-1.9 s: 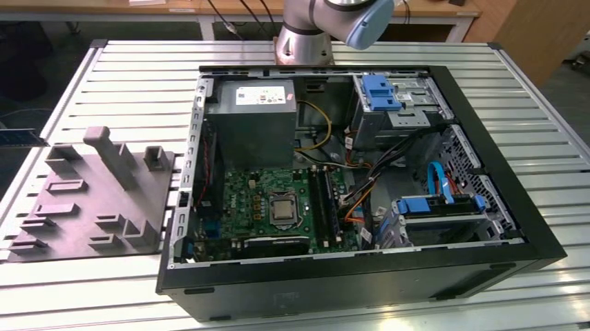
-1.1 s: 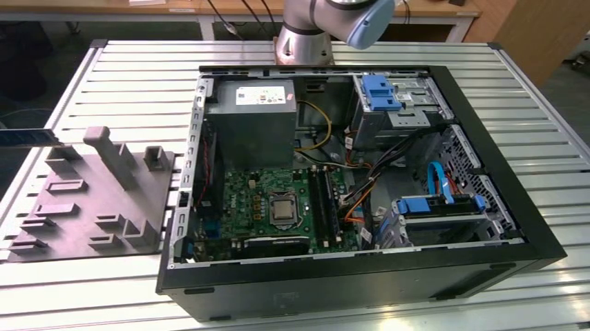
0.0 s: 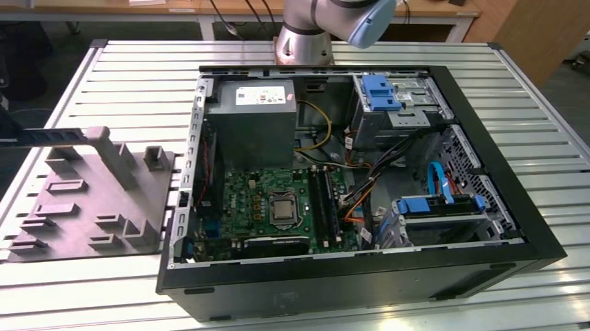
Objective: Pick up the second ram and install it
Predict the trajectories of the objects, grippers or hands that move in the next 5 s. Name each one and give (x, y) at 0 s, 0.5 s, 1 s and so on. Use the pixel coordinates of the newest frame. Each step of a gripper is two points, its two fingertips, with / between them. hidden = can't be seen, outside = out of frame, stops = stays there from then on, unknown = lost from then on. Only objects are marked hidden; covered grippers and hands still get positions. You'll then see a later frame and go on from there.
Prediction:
blue RAM stick: (42, 137) (48, 137) (56, 137) (67, 136) (83, 136) (100, 136) (116, 135) (131, 135) (146, 134) (162, 134) (178, 133)
gripper: (16, 146)/(15, 147) (33, 145)/(32, 146) (49, 144)/(49, 145) (66, 143)/(66, 144) (82, 143)/(82, 144) (99, 142)/(98, 143) (115, 141)/(114, 142) (131, 140)/(130, 141) (146, 140)/(145, 141) (162, 139)/(161, 140) (177, 138)/(177, 139)

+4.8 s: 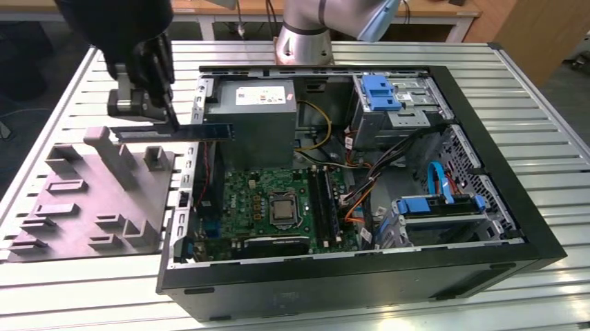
blue RAM stick: (171, 133) (188, 133) (204, 132) (219, 131) (235, 131) (251, 131) (265, 131) (276, 133) (285, 136) (293, 140) (294, 144)
gripper: (171, 138)/(171, 139) (187, 138)/(187, 139) (202, 137)/(202, 138) (218, 136)/(218, 137) (233, 135)/(233, 136) (251, 135)/(251, 136) (266, 134)/(266, 135) (275, 135)/(275, 136) (286, 139)/(286, 140) (293, 144)/(293, 145) (295, 148)/(295, 149)

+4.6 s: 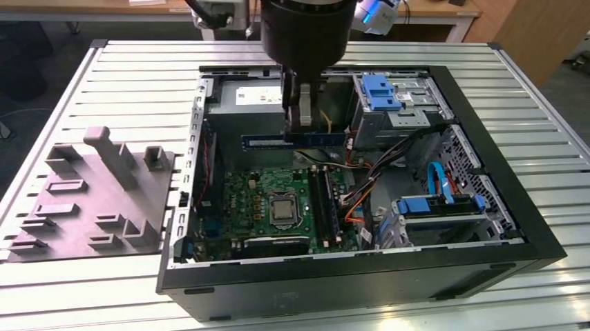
blue RAM stick: (294, 141) (294, 145) (294, 149) (293, 153) (293, 156) (294, 160) (295, 163) stops
gripper: (294, 145)/(294, 146) (295, 149)/(295, 150) (294, 152)/(294, 152) (294, 155)/(294, 156) (293, 159)/(293, 159) (293, 163)/(293, 163) (295, 166)/(295, 167) stops

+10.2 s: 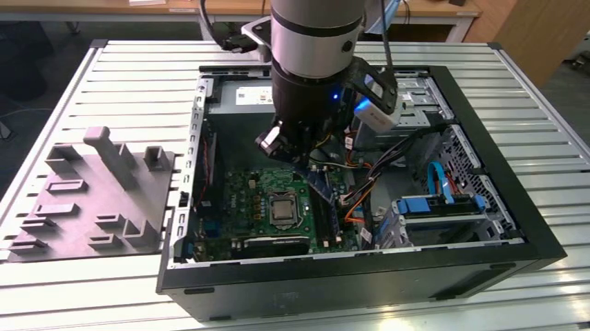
blue RAM stick: (303, 169) (304, 170) (304, 171) (305, 173) (305, 174) (305, 175) (305, 175) (306, 176) (309, 176) stops
gripper: (302, 169)/(301, 170) (302, 170)/(301, 170) (303, 170)/(302, 170) (303, 171)/(303, 171) (304, 171)/(303, 171) (304, 172)/(304, 172) (305, 172)/(304, 173) (306, 173)/(305, 173) (307, 173)/(306, 173) (312, 173)/(311, 173) (315, 173)/(314, 173)

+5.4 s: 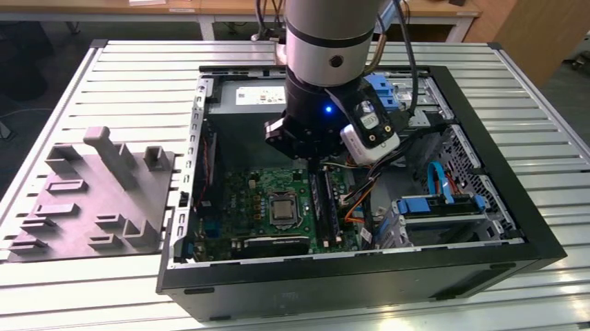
blue RAM stick: (314, 177) (315, 178) (316, 179) (317, 180) (317, 182) (320, 184) (322, 187) (323, 190) (324, 192) stops
gripper: (315, 174)/(314, 174) (315, 174)/(314, 174) (317, 174)/(316, 174) (317, 175)/(316, 175) (318, 176)/(317, 176) (322, 177)/(321, 177) (324, 180)/(323, 180) (324, 182)/(323, 182) (326, 185)/(325, 185) stops

